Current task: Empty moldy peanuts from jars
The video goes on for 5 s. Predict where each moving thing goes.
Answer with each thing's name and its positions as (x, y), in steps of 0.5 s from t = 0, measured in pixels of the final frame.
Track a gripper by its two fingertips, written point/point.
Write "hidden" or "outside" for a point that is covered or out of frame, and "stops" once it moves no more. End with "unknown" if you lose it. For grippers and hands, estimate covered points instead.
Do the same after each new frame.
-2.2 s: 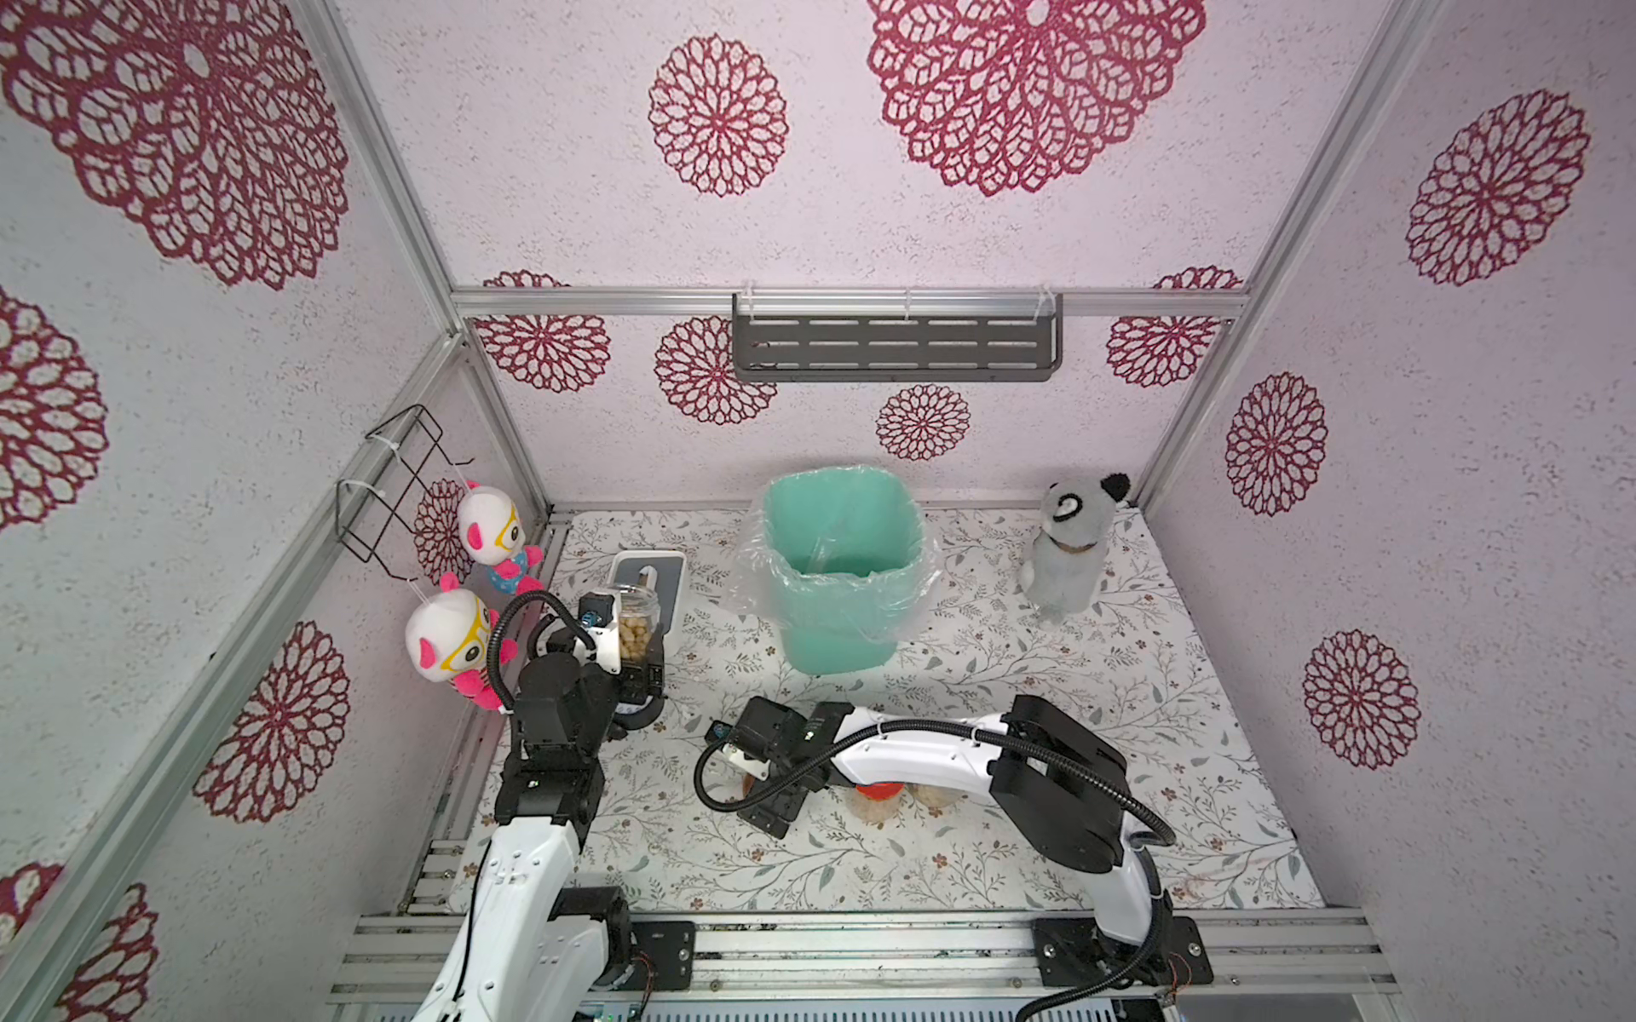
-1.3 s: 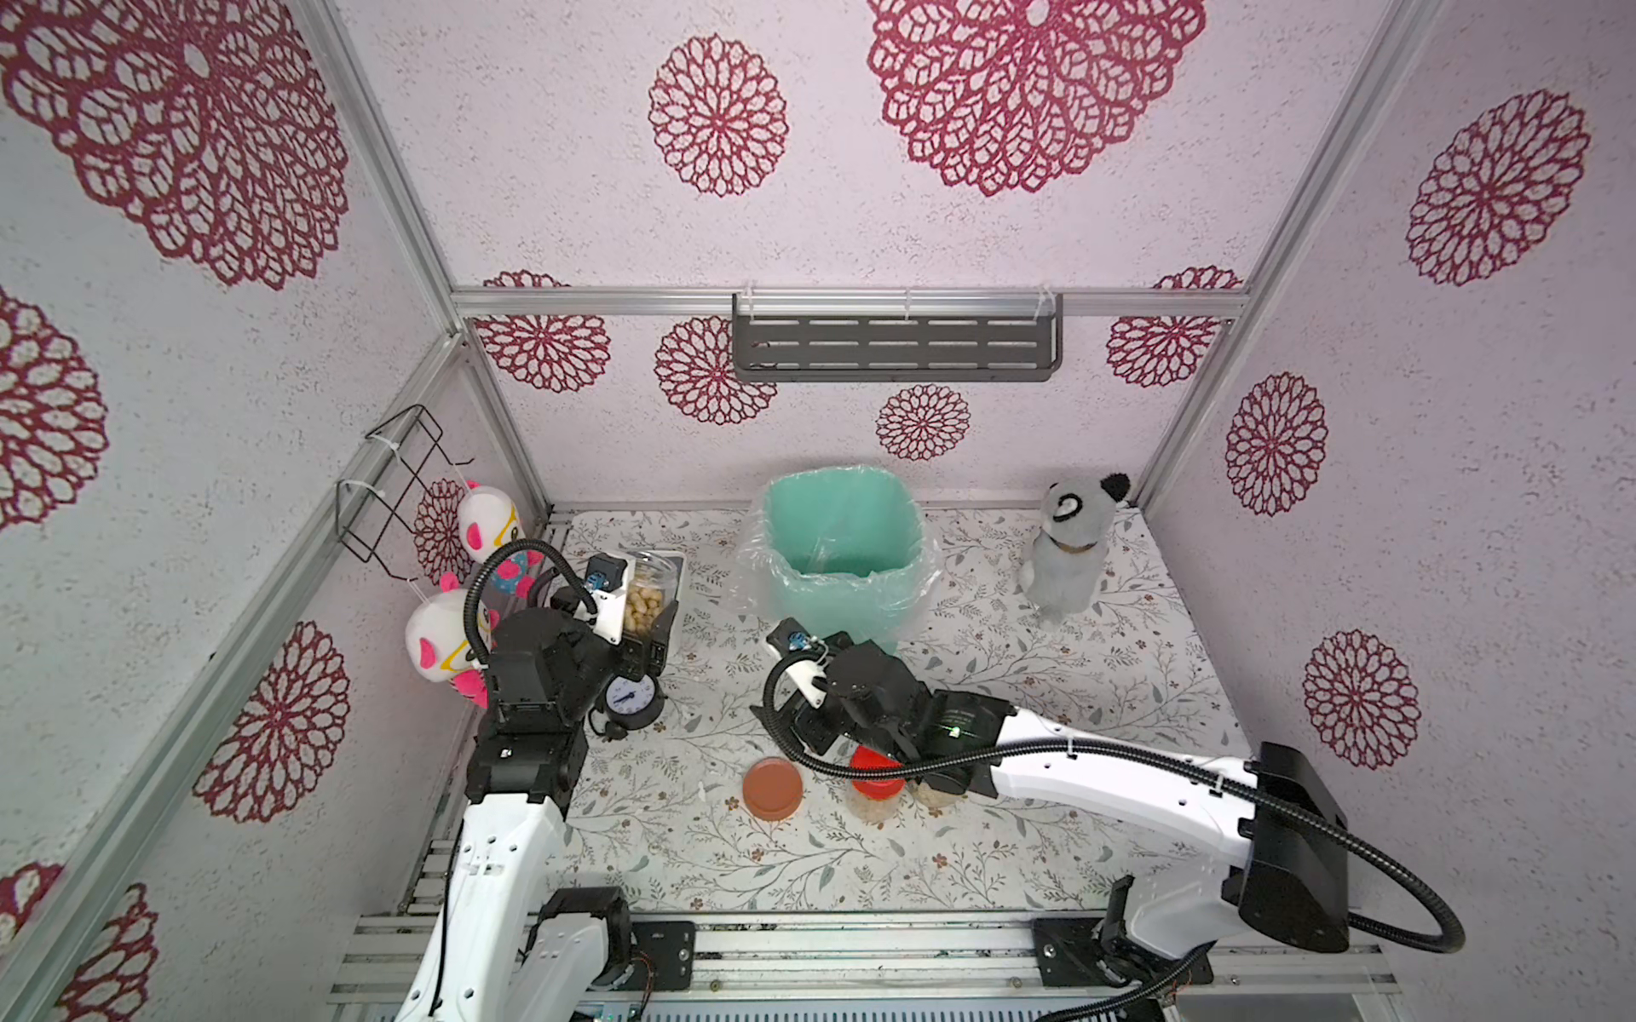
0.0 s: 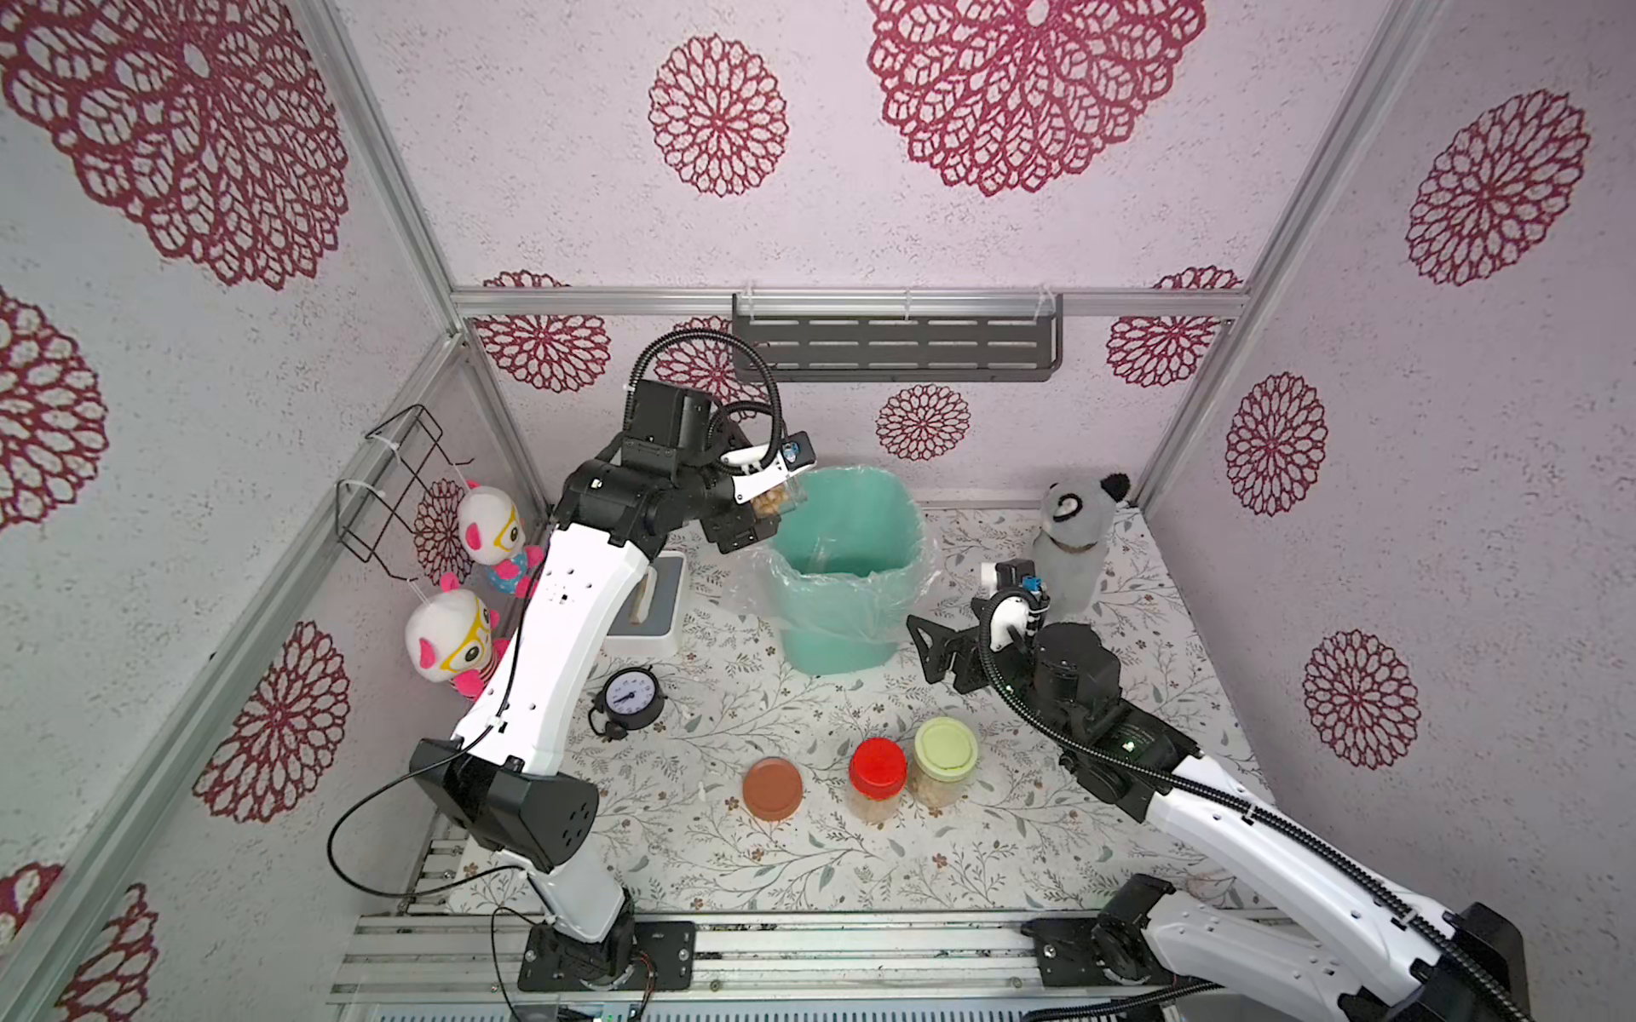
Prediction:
clear plastic jar of peanuts: (774, 488) (823, 500) (831, 519) (828, 529) (826, 537) (826, 537) (831, 528) (804, 483) (772, 467) (769, 466) (784, 482)
robot's left gripper: (750, 453)/(775, 518) (790, 456)/(795, 522) (803, 447)/(790, 510) (811, 450)/(791, 509) (814, 464)/(788, 519) (810, 482)/(779, 536) (815, 458)/(800, 519) (774, 437)/(818, 491) (722, 459)/(782, 476) (729, 426)/(787, 471) (780, 438)/(782, 506)
robot's right gripper: (910, 620)/(971, 603) (905, 626)/(965, 609) (901, 637)/(959, 620) (900, 639)/(958, 622) (899, 644)/(957, 626) (898, 640)/(955, 623) (896, 640)/(952, 624) (889, 637)/(943, 619) stops

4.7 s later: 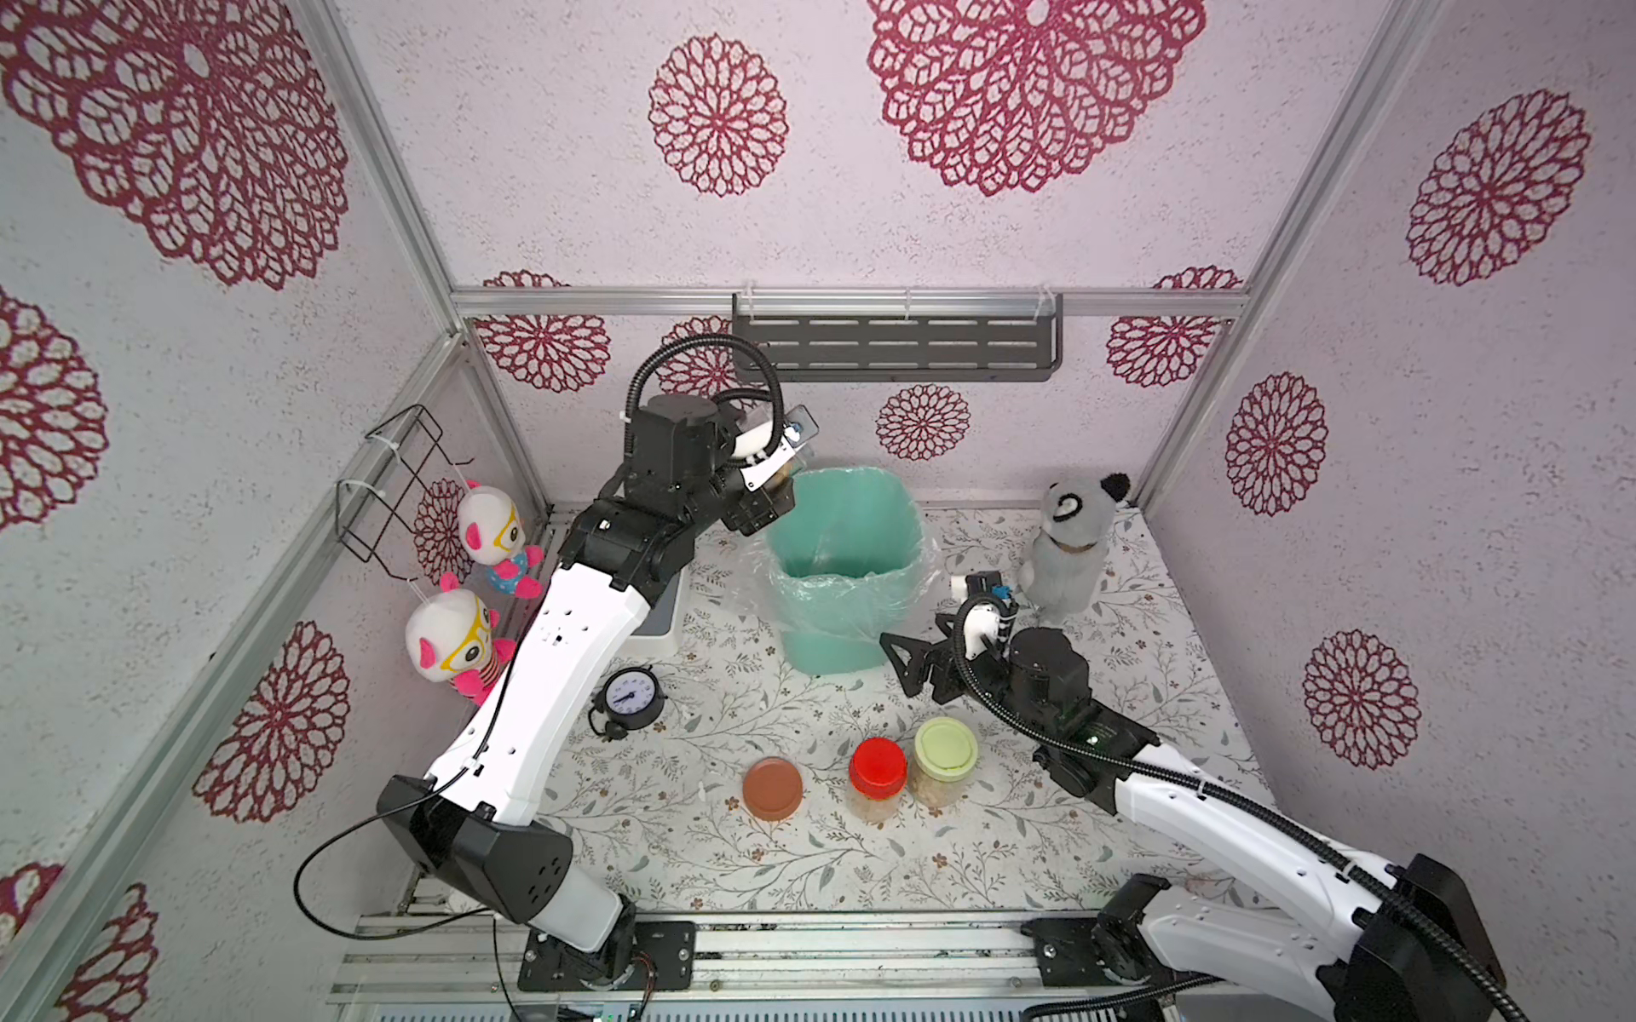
clear plastic jar of peanuts: (774, 465) (790, 494) (806, 522) (815, 539) (813, 539) (820, 527) (798, 488) (735, 454) (767, 489) (799, 524) (815, 527)
robot's left gripper: (742, 418)/(784, 480) (797, 447)/(777, 508) (825, 444)/(787, 494) (832, 468)/(791, 513) (831, 465)/(790, 510) (830, 458)/(796, 509) (779, 418)/(811, 481) (698, 440)/(761, 461) (711, 418)/(765, 472) (796, 443)/(785, 508) (825, 465)/(785, 514)

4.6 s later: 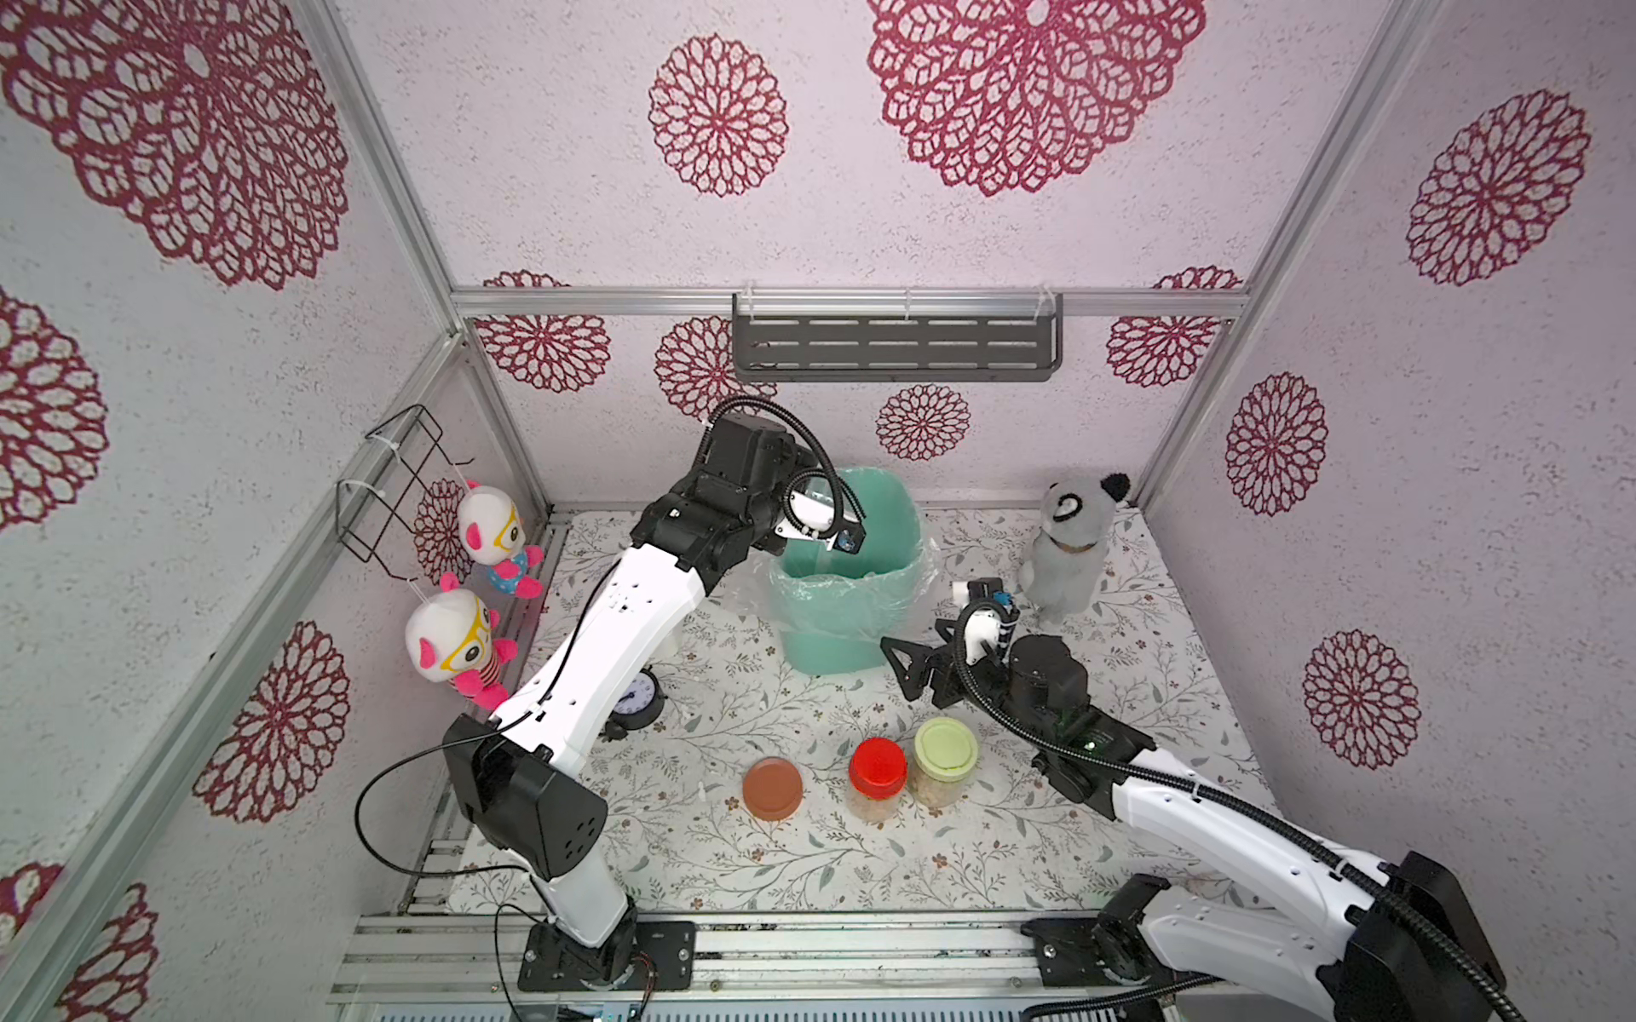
clear plastic jar of peanuts: (805, 531) (817, 526) (828, 520) (798, 477) (766, 467) (792, 443) (807, 505) (817, 527) (826, 512) (786, 510) (764, 548)
robot's left gripper: (804, 454)/(781, 514) (825, 463)/(784, 512) (830, 442)/(808, 502) (758, 444)/(809, 496) (727, 455)/(787, 479) (752, 393)/(796, 461) (817, 448)/(783, 500) (835, 458)/(791, 502) (837, 424)/(820, 485) (734, 436)/(779, 500) (750, 536)/(788, 604)
robot's right gripper: (884, 642)/(935, 624) (886, 645)/(937, 627) (886, 645)/(937, 628) (884, 645)/(934, 628) (879, 642)/(929, 627) (879, 641)/(930, 625) (885, 642)/(935, 626) (885, 650)/(936, 633) (887, 651)/(937, 635) (877, 635)/(925, 612) (840, 576)/(875, 545)

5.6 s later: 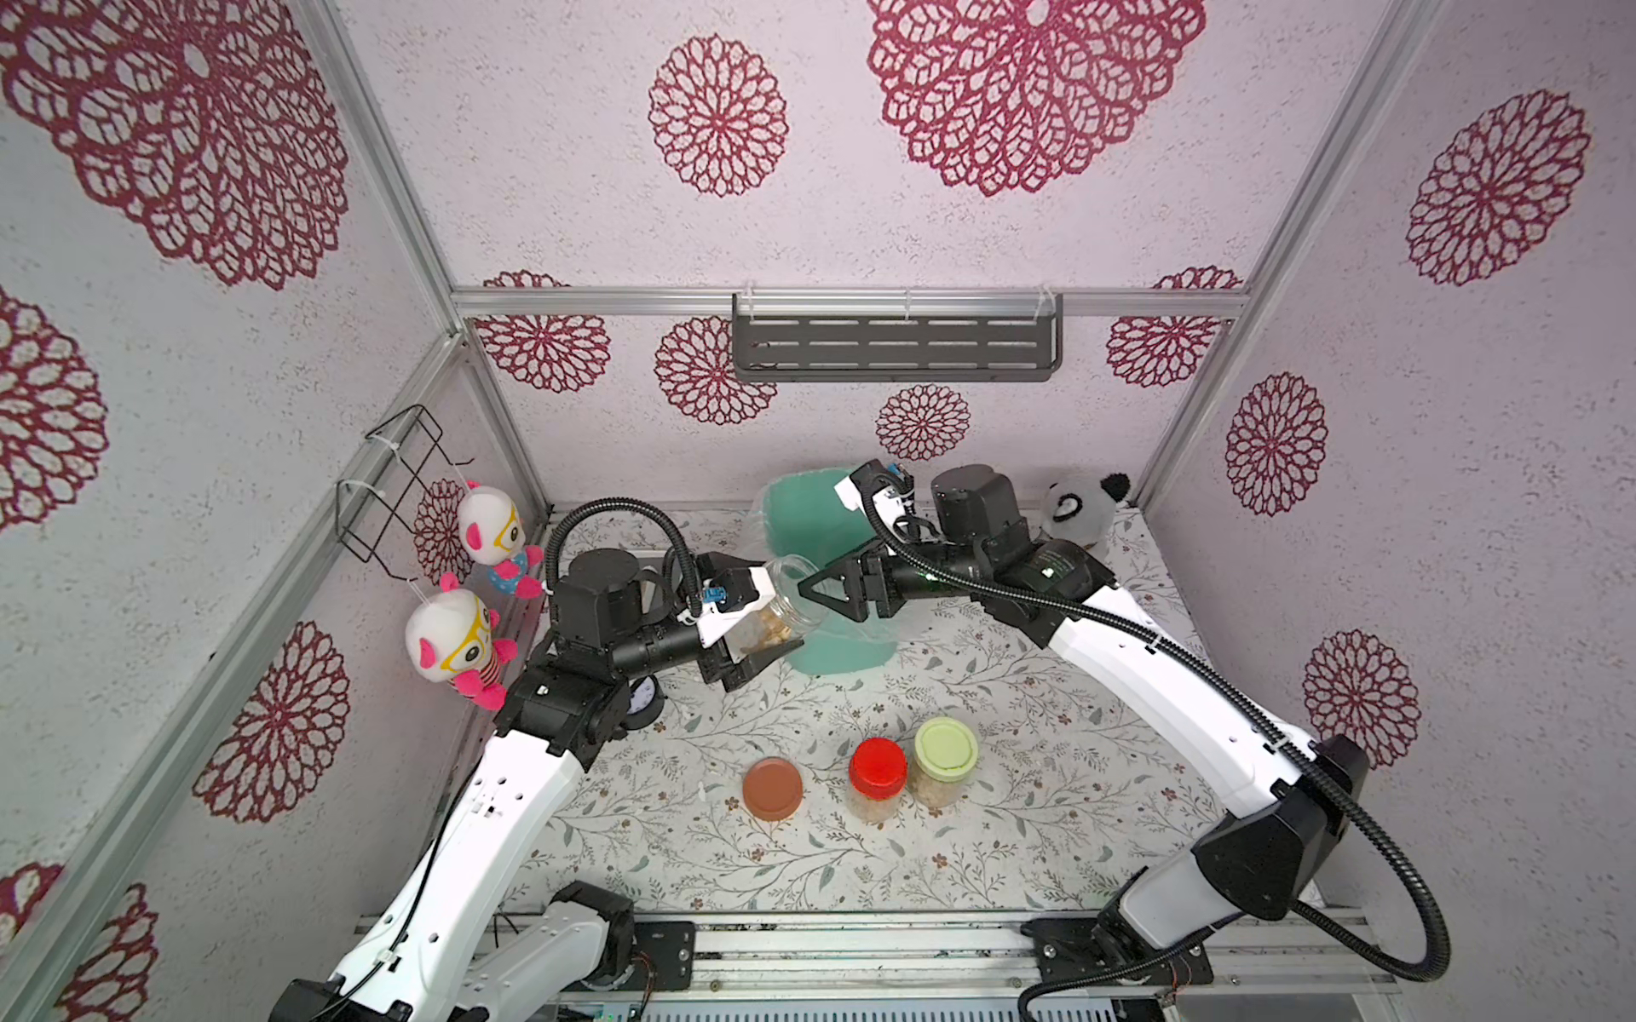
clear plastic jar of peanuts: (774, 606) (785, 613) (789, 616) (792, 618) (792, 619) (790, 619) (779, 592) (785, 535) (806, 514) (815, 537) (809, 522)
robot's left gripper: (770, 570)/(799, 640) (784, 573)/(810, 643) (782, 579)/(807, 649) (777, 578)/(806, 653) (778, 582)/(805, 653) (779, 586)/(803, 654) (755, 576)/(784, 640) (752, 482)/(777, 551) (807, 450)/(794, 516) (823, 460)/(782, 507) (812, 466)/(791, 525)
robot's right gripper: (800, 590)/(825, 572) (791, 600)/(806, 589) (797, 602)/(805, 597) (807, 606)/(813, 602) (808, 607)/(815, 603) (809, 607)/(815, 603) (822, 596)/(862, 572) (885, 641)/(935, 610) (893, 677)/(943, 647) (890, 675)/(938, 644) (887, 665)/(935, 634)

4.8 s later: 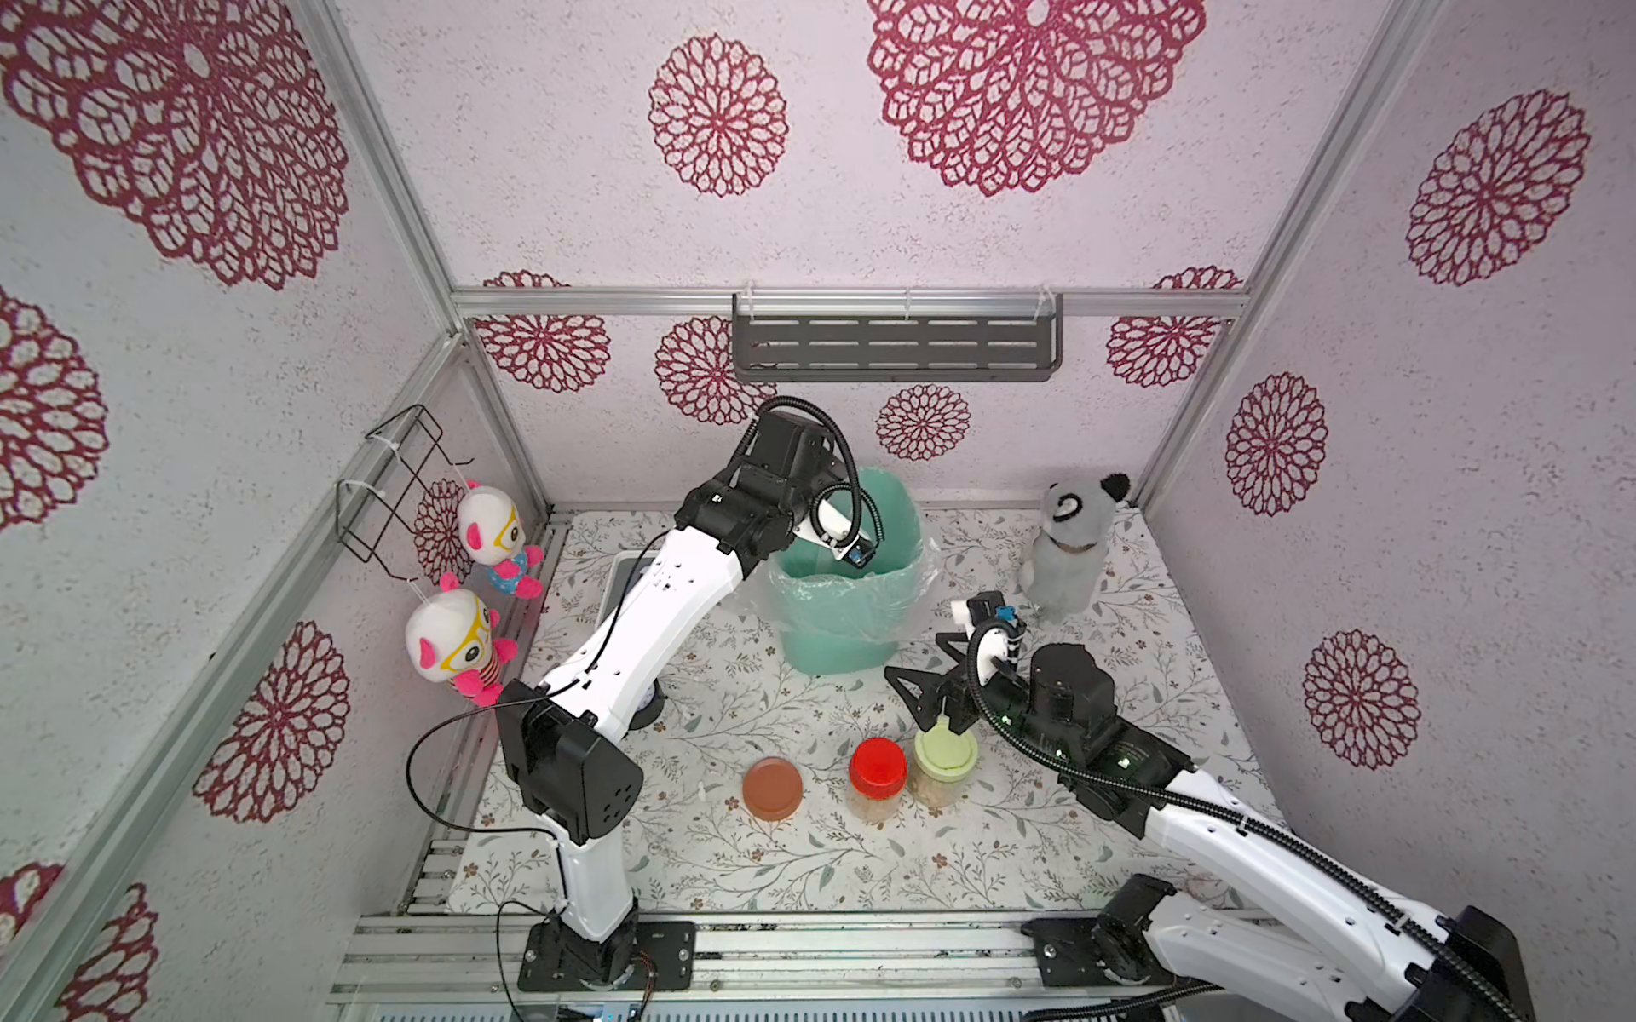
clear plastic jar of peanuts: (815, 537) (800, 501) (778, 490) (776, 466) (795, 506) (814, 533) (818, 506) (784, 490) (800, 475) (802, 510) (800, 532)
robot's left gripper: (825, 460)/(786, 509) (757, 455)/(784, 517) (726, 484)/(786, 512) (740, 418)/(780, 485) (823, 473)/(787, 525) (825, 465)/(784, 513) (782, 446)/(804, 509) (739, 486)/(802, 514) (759, 427)/(796, 495) (806, 457)/(771, 509) (819, 464)/(778, 512)

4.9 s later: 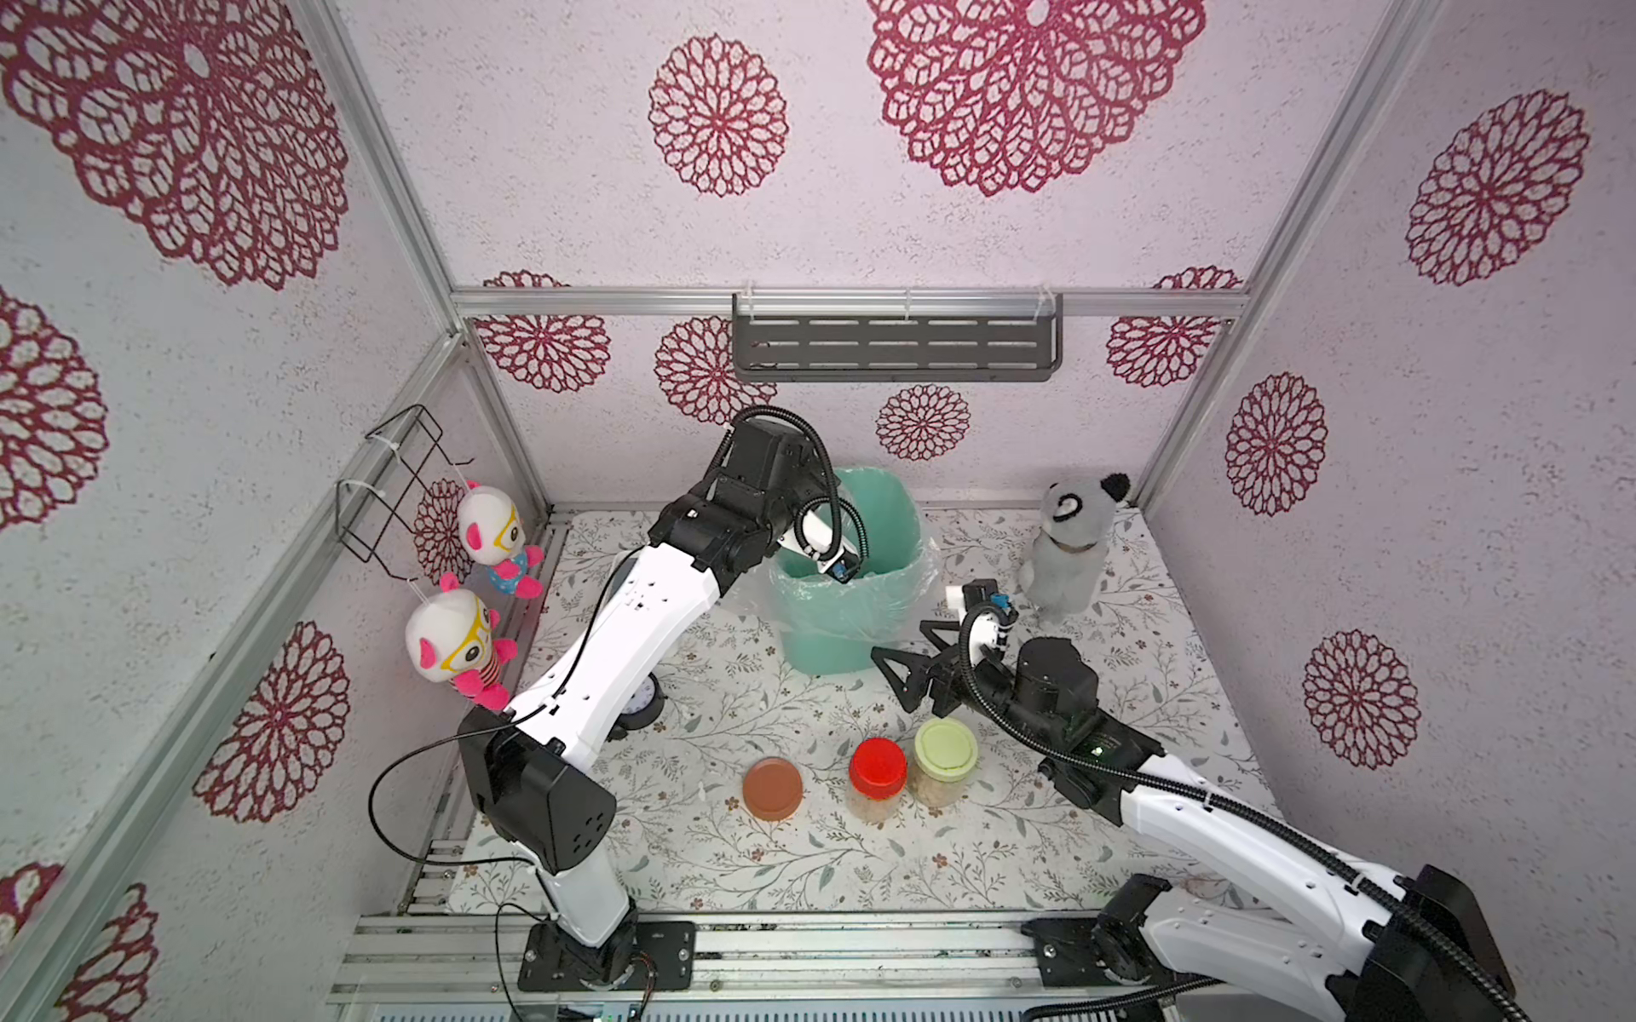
clear plastic jar of peanuts: (803, 539) (790, 504) (777, 469) (801, 456) (812, 516) (825, 513) (773, 445) (784, 419) (808, 508) (795, 513) (772, 491)
robot's left gripper: (818, 467)/(776, 513) (784, 438)/(801, 502) (728, 454)/(793, 485) (768, 404)/(790, 475) (820, 460)/(780, 509) (825, 448)/(790, 500) (730, 418)/(785, 466) (744, 415)/(800, 465) (813, 436)/(780, 492) (825, 456)/(782, 504) (752, 450)/(763, 519)

